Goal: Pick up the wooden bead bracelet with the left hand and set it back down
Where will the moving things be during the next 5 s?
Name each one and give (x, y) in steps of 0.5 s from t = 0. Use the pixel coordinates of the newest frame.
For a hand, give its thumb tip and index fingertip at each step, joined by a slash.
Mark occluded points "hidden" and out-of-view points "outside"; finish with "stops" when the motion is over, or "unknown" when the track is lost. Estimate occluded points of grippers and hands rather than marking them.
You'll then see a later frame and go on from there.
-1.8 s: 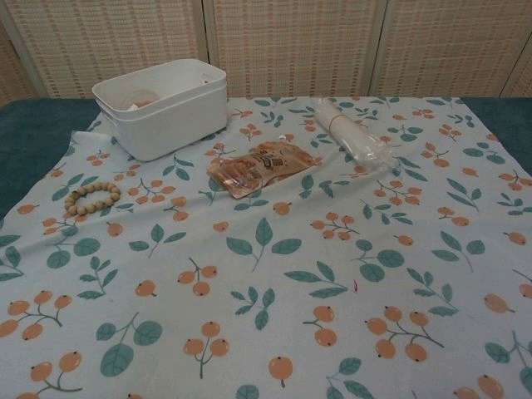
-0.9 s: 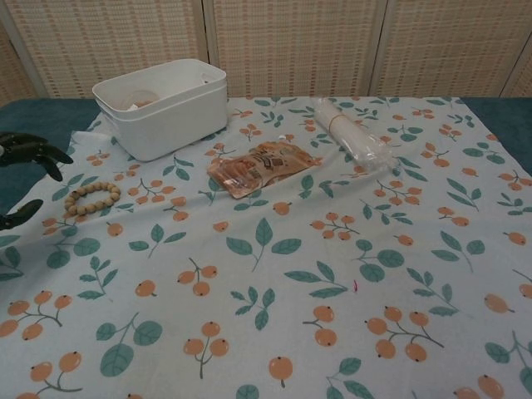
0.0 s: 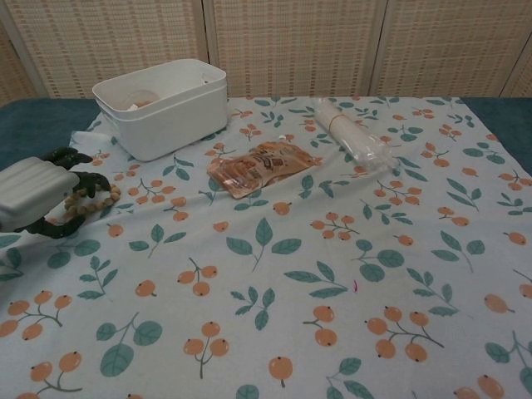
wooden bead bracelet: (92, 199) (89, 200) (88, 200) (81, 200) (70, 196) (61, 190) (52, 173) (20, 108) (1, 91) (3, 101) (6, 110)
left robot hand: (83, 219)/(92, 196) (72, 220)/(76, 202) (69, 222)/(72, 204) (67, 217)/(72, 204) (64, 207)/(66, 198) (62, 195)/(57, 188) (49, 169)/(50, 165) (16, 98)/(22, 101) (0, 76)/(0, 81) (0, 85)/(8, 91) (0, 93)/(12, 101)

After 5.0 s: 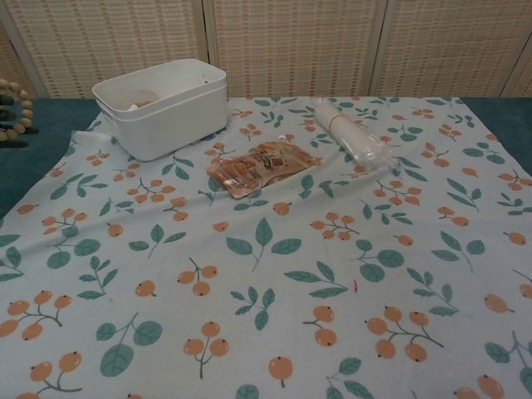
wooden bead bracelet: (6, 110) (7, 110) (9, 113) (10, 112) (16, 112) (26, 113) (31, 117) (27, 119) (26, 116) (32, 115) (44, 124)
left robot hand: (0, 93)/(12, 101) (0, 93)/(13, 101) (0, 95)/(15, 103) (0, 92)/(16, 102) (1, 91)/(35, 99) (5, 93)/(50, 98) (10, 93)/(35, 100) (7, 90)/(28, 102) (5, 90)/(27, 99) (5, 99)/(48, 99) (31, 104)/(61, 110)

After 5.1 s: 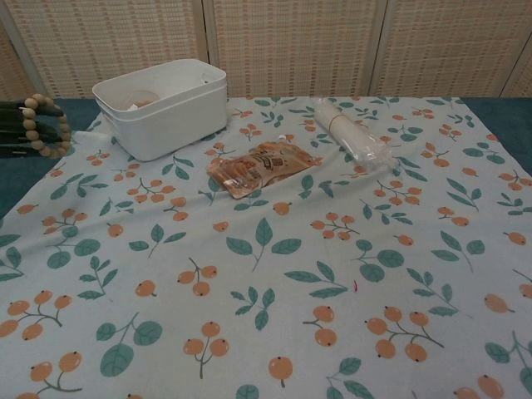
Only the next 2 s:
wooden bead bracelet: (47, 126) (67, 169) (96, 214) (102, 224) (102, 224)
left robot hand: (37, 105)/(62, 113) (58, 162)/(79, 158) (62, 214)/(87, 210) (21, 178)/(40, 144) outside

